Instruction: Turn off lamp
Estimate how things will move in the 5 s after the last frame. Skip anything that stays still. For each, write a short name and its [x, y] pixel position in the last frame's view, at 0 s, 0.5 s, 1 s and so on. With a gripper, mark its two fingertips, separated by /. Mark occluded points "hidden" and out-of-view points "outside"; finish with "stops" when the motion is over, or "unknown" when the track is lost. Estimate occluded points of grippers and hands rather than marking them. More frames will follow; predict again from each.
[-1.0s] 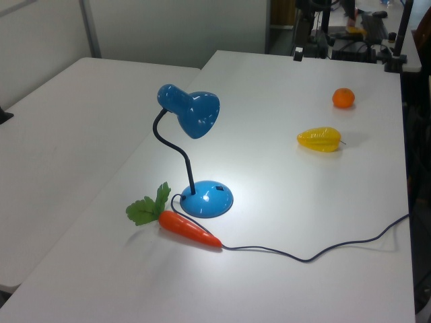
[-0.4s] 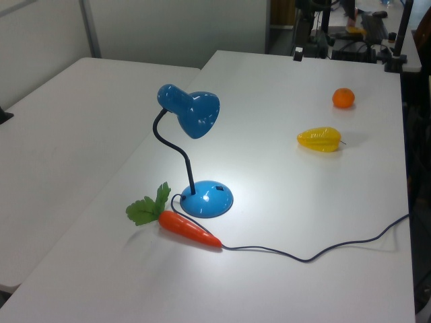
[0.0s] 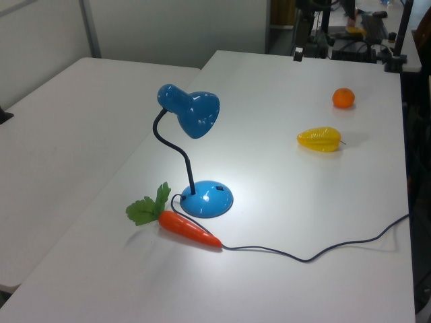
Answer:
gripper: [302, 50]/[297, 61] [299, 59]/[298, 61] [298, 62]/[298, 62] [292, 80]/[292, 80] [277, 98]/[277, 98] [258, 120]/[258, 120] [245, 135]/[245, 135] [236, 155]/[236, 156] [228, 169]/[228, 169] [225, 179]/[225, 179] [224, 183]/[224, 184]

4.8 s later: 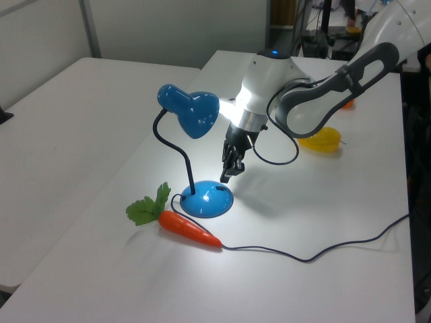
gripper: [224, 182]/[224, 182] [224, 185]/[224, 185] [224, 186]/[225, 186] [224, 186]/[224, 186] [220, 187]/[220, 188] [221, 188]/[221, 188] [223, 189]/[223, 189] [238, 178]/[238, 179] [261, 145]/[264, 152] [282, 102]/[285, 118] [307, 67]/[302, 79]

